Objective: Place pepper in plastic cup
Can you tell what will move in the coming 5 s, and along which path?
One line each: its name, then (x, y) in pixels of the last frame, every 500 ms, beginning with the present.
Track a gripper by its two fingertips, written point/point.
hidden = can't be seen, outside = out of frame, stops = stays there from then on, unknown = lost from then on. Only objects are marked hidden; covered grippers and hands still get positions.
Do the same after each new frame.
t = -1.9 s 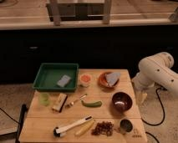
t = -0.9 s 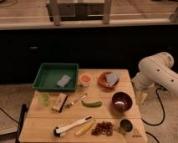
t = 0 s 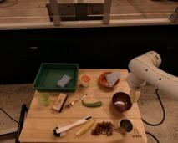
robot's right gripper: (134, 102)/(128, 82) (131, 101)/(124, 82) (128, 101)/(122, 82) (126, 101)/(121, 82) (124, 101)/(119, 83) (121, 101)/(116, 83) (118, 102)/(114, 84) (115, 102)/(112, 85) (113, 103)/(110, 86) (109, 103)/(106, 86) (105, 102)/(104, 85)

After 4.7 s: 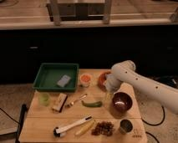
green pepper: (92, 104) (92, 104) (92, 104) (92, 104) (92, 104) (92, 104) (92, 104) (92, 104) (92, 104) (92, 103) (92, 100)
robot's right gripper: (106, 103)/(104, 86) (104, 103)/(102, 86) (101, 103)/(100, 86) (98, 103)/(97, 87) (95, 104)/(95, 88) (94, 105)/(94, 89) (93, 106)/(93, 90) (93, 107)/(93, 91) (93, 108)/(94, 92) (93, 107)/(95, 93) (94, 104)/(95, 98)

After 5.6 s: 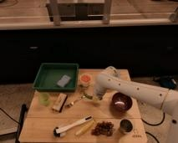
green pepper: (93, 97) (90, 96) (88, 96) (87, 95) (85, 94) (83, 93) (82, 91) (82, 88) (82, 85) (82, 83) (82, 82)
robot's right gripper: (94, 98)/(94, 97) (92, 98)/(92, 96) (90, 97)/(90, 96) (88, 96)/(88, 95) (87, 96)/(86, 95) (85, 95)/(85, 93) (85, 92)/(84, 91) (84, 90)/(83, 88) (85, 86)/(85, 85) (84, 84)/(84, 83) (85, 82)/(84, 81)

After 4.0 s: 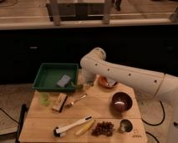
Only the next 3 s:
green pepper: (82, 85) (82, 83) (82, 82) (81, 80) (80, 78) (80, 77) (80, 76)
robot's right gripper: (85, 86)/(85, 85) (84, 84)/(84, 83) (85, 82)/(84, 81) (84, 81)/(83, 79) (83, 79)/(82, 78) (83, 77)/(83, 76) (84, 76)/(84, 75)

